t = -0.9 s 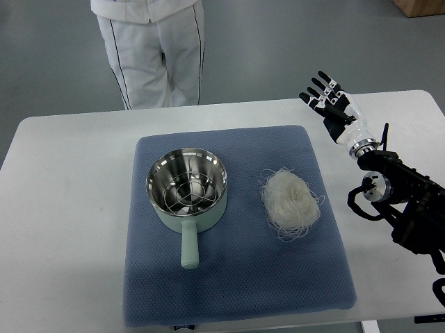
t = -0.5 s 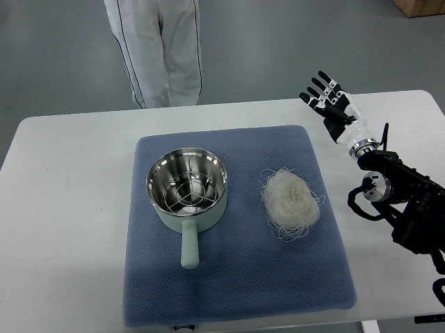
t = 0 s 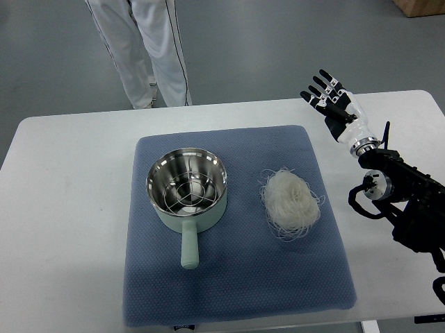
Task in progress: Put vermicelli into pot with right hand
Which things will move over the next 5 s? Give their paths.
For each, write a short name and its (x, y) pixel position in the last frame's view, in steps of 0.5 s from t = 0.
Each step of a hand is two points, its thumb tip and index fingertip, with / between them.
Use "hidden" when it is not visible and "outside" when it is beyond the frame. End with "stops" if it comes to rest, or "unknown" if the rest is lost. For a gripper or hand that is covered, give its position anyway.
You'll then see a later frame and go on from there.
white vermicelli bundle: (291, 202) (291, 202) (291, 202) (291, 202) (291, 202) (291, 204) (293, 207) (293, 207) (285, 173) (254, 124) (186, 152)
right robot hand: (301, 94)/(309, 87) (299, 91)/(308, 83) (300, 138)/(281, 111) (303, 184)/(259, 146) (303, 211)/(254, 182) (300, 219)/(258, 190) (294, 214)/(267, 189) (288, 207)/(273, 188) (281, 169)/(267, 153) (250, 117)/(235, 99) (181, 144)/(162, 122)

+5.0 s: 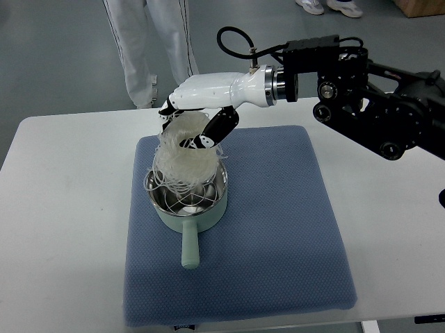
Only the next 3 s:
white vermicelli bundle: (186, 152) (182, 169) (179, 174) (178, 180) stops
right robot hand: (181, 144)/(162, 122) (178, 160)/(161, 141) (175, 165)/(159, 147) (183, 170)/(145, 139) (214, 151)/(178, 120) (256, 115)/(245, 96) (289, 85)/(299, 77)

